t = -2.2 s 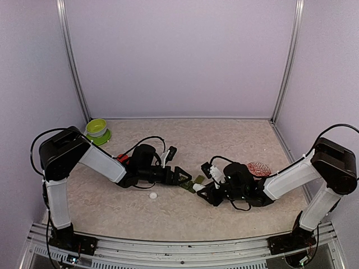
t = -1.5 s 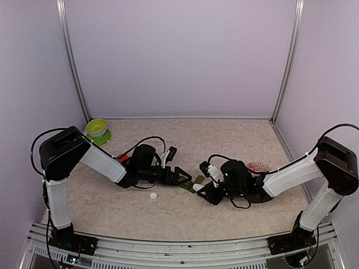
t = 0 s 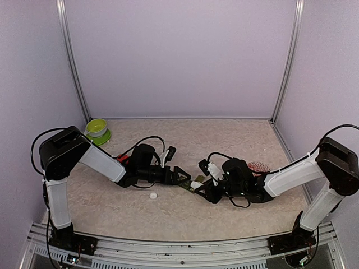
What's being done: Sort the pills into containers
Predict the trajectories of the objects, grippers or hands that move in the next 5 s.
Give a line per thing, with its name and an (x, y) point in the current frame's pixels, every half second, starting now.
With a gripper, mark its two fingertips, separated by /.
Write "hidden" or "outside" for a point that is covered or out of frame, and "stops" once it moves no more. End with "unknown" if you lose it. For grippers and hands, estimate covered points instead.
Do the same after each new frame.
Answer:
white pill bottle: (198, 186) (201, 189) (204, 188) (207, 187) (226, 184) (238, 182) (236, 185) (229, 191) (225, 195) (222, 195) (221, 195)
robot's left gripper: (178, 177)/(190, 178) (178, 178)/(189, 178) (175, 178)/(187, 178) (173, 171)/(185, 171) (165, 170)/(184, 173) (149, 180)/(168, 185) (148, 190)/(162, 195) (159, 179)/(175, 185) (200, 179)/(212, 191) (208, 187)/(217, 198) (212, 190)/(216, 196)
robot's right gripper: (197, 190)/(202, 186) (199, 193)/(204, 189) (201, 193)/(205, 189) (205, 191)/(208, 186) (223, 191)/(223, 182) (239, 187)/(238, 176) (234, 190)/(233, 181) (227, 198)/(225, 188) (223, 201)/(222, 192) (220, 201)/(219, 192) (219, 200)/(218, 192)

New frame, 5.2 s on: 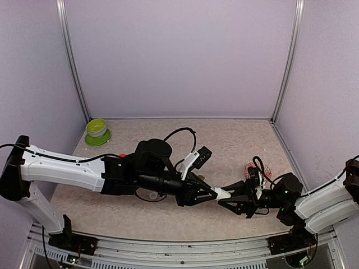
white pill bottle: (220, 194) (221, 194) (212, 194) (198, 203) (192, 206) stops
white bottle cap: (153, 196) (153, 196) (153, 196) hidden hidden hidden hidden hidden hidden hidden (181, 188)
robot's left gripper: (213, 192)/(216, 196) (213, 192)/(216, 195) (205, 192)/(209, 196) (189, 201)/(192, 205) (188, 206)/(192, 209) (180, 197)/(196, 211) (159, 188)/(172, 196) (157, 192)/(165, 197) (153, 196)/(158, 199) (155, 197)/(155, 197) (173, 187)/(173, 187)
robot's right gripper: (219, 200)/(218, 191) (219, 202)/(217, 188) (218, 206)/(217, 181) (226, 193)/(230, 170) (222, 195)/(229, 175) (220, 196)/(226, 176) (220, 197)/(226, 177) (220, 198)/(225, 177) (219, 198)/(225, 178) (219, 199)/(224, 179) (217, 203)/(220, 180)

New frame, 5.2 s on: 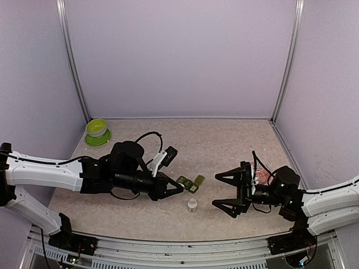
white bottle cap: (181, 188) (197, 191) (194, 191) (194, 192) (193, 192) (190, 192) (170, 195) (162, 211) hidden hidden hidden
robot's left gripper: (182, 189)/(182, 189) (199, 192)/(199, 193) (194, 191)/(194, 191) (194, 192)/(194, 192) (193, 192)/(193, 192) (190, 191)/(191, 192) (148, 170)/(157, 170) (117, 169)/(131, 162) (110, 169)/(125, 161) (111, 173)/(127, 165) (114, 174)/(130, 168)
robot's right gripper: (213, 202)/(216, 177) (196, 205)/(201, 180) (194, 206)/(199, 184) (190, 203)/(193, 187) (190, 199)/(192, 189) (190, 199)/(192, 191) (169, 200)/(172, 193) (161, 215)/(163, 209) (166, 220)/(168, 214) (166, 222)/(170, 211) (169, 213)/(178, 193)

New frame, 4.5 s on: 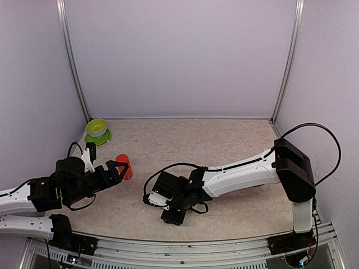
white pill bottle: hidden hidden hidden (192, 205) hidden hidden hidden hidden hidden hidden (195, 196)
robot's left gripper: (111, 173)/(127, 165) (114, 174)/(130, 168) (140, 183)/(161, 188) (178, 190)/(198, 203) (186, 198)/(199, 208) (188, 200)/(195, 205) (191, 198)/(196, 203) (188, 195)/(198, 202) (191, 192)/(201, 199) (191, 194)/(198, 199) (193, 192)/(198, 196)
robot's right gripper: (166, 222)/(170, 211) (169, 213)/(178, 193) (190, 197)/(205, 177) (217, 175)/(238, 163) (219, 179)/(240, 168) (217, 182)/(237, 170) (216, 183)/(236, 171) (215, 184)/(234, 171) (215, 184)/(234, 172) (214, 185)/(233, 172) (213, 190)/(230, 176)

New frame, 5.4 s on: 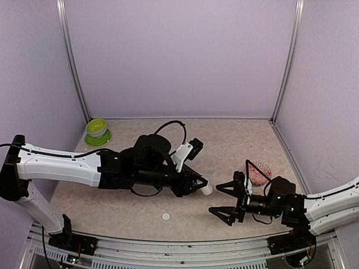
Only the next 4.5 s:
white pill bottle: (205, 186) (211, 194) (213, 193) (213, 192) (216, 190) (220, 187) (222, 186) (219, 189) (216, 192) (215, 192)
robot's left gripper: (202, 180)/(206, 183) (208, 189)/(211, 194) (208, 185)/(211, 190) (208, 185)/(211, 190) (196, 180)/(210, 198) (172, 187)/(190, 202) (159, 205)/(173, 216) (161, 211)/(170, 218) (164, 212)/(172, 218) (164, 212)/(172, 218)
robot's right gripper: (210, 208)/(217, 187) (214, 206)/(214, 186) (212, 204)/(212, 189) (210, 200)/(210, 190) (212, 196)/(212, 187) (222, 189)/(224, 181) (217, 197)/(219, 189) (214, 200)/(216, 192) stops

